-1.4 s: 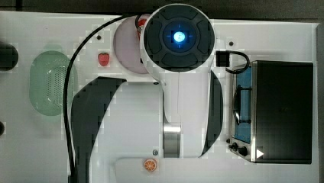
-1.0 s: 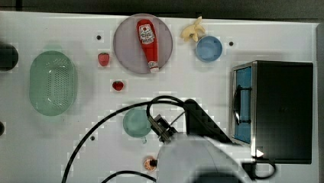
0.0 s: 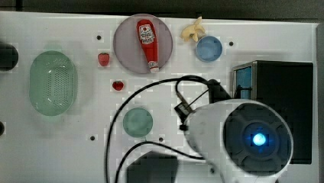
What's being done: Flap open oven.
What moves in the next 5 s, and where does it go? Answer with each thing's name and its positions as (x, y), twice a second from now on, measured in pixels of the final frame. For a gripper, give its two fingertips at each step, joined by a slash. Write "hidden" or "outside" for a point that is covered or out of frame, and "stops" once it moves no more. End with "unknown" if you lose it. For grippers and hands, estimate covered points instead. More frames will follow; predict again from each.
blue oven door with black handle: (243, 104) (243, 104) (243, 104) (243, 104) (243, 104) (243, 104) (235, 104) (227, 103) (219, 103) (216, 103) (215, 103)
gripper: (194, 132)/(187, 123) (228, 125)/(219, 118) (245, 108)/(236, 105) (257, 111)/(248, 110) (256, 111)/(248, 110) (250, 106)/(241, 105) (239, 103)/(231, 103) (221, 101)/(214, 102) (205, 105)/(198, 106) (198, 109)/(192, 110) (196, 107)/(190, 107)

